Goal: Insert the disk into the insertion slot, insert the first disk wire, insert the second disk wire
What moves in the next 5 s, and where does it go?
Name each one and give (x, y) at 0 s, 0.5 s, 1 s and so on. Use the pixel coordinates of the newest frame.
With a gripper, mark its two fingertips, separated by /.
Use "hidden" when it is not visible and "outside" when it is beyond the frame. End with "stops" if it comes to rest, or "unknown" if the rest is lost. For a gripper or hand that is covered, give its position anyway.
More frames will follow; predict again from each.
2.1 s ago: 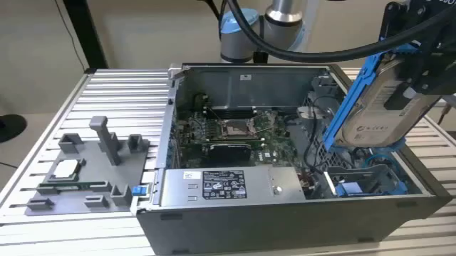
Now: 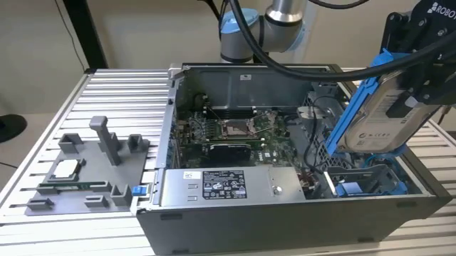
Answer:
hard disk in blue caddy: (388, 107) (390, 112) (391, 118) (392, 123) (393, 128) (390, 135) (386, 139) (383, 143) (382, 145) (380, 145) (378, 146)
gripper: (388, 109)/(388, 109) (392, 113)/(392, 113) (395, 118)/(395, 118) (397, 123)/(397, 123) (396, 128)/(396, 128) (393, 133)/(393, 133) (390, 138)/(391, 138) (389, 141)/(389, 141) (388, 142)/(388, 142) stops

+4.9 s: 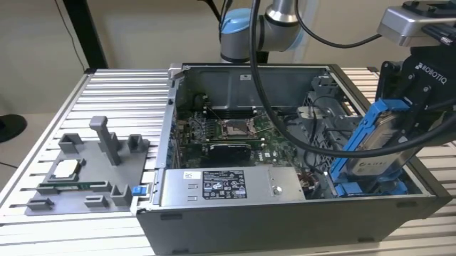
hard disk in blue caddy: (378, 146) (376, 147) (374, 150) (371, 152) (369, 153) (358, 174) (347, 194) stops
gripper: (385, 142)/(385, 142) (383, 144)/(383, 144) (381, 146)/(381, 146) (378, 148)/(378, 148) (376, 149)/(376, 149) (365, 124)/(399, 166) (367, 120)/(402, 162) (367, 116)/(401, 158) (361, 113)/(394, 152) (356, 111)/(386, 150) (355, 111)/(383, 150)

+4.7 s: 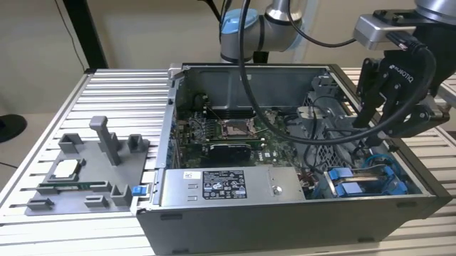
gripper: (355, 111)/(385, 149) (355, 112)/(381, 150) (353, 111)/(378, 150) (353, 111)/(376, 150) (352, 111)/(375, 150) (352, 108)/(373, 148) (352, 108)/(373, 148) (352, 108)/(373, 148) (358, 132)/(358, 132) stops

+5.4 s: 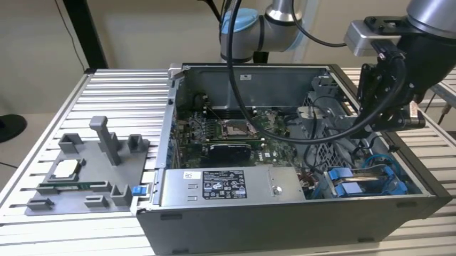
gripper: (360, 132)/(360, 132) (363, 133)/(363, 133) (367, 137)/(367, 137) (368, 139)/(368, 139) (368, 139)/(368, 139) (370, 144)/(370, 144) (370, 147)/(370, 147) (372, 150)/(372, 150) (373, 153)/(373, 153) (374, 155)/(374, 155) (379, 160)/(379, 160)

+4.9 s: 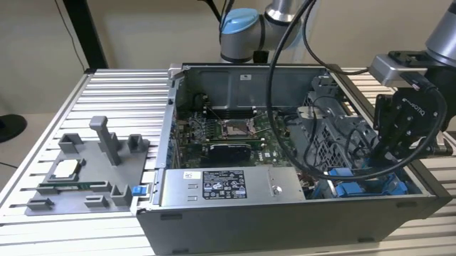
gripper: (378, 159)/(378, 159) (380, 162)/(380, 162) (380, 163)/(380, 163) (379, 163)/(379, 163) (377, 163)/(377, 163) (378, 164)/(378, 164) (377, 163)/(377, 163) (376, 163)/(376, 163) (375, 164)/(375, 164) (373, 166)/(373, 166) (370, 136)/(398, 174)

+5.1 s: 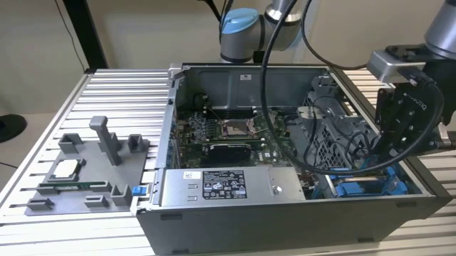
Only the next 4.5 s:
gripper: (371, 134)/(400, 173) (376, 126)/(408, 165) (377, 126)/(408, 164) (381, 125)/(414, 164) (380, 125)/(412, 164) (386, 123)/(419, 161) (391, 119)/(422, 158) (393, 120)/(424, 161) (392, 121)/(421, 162) (391, 121)/(420, 162)

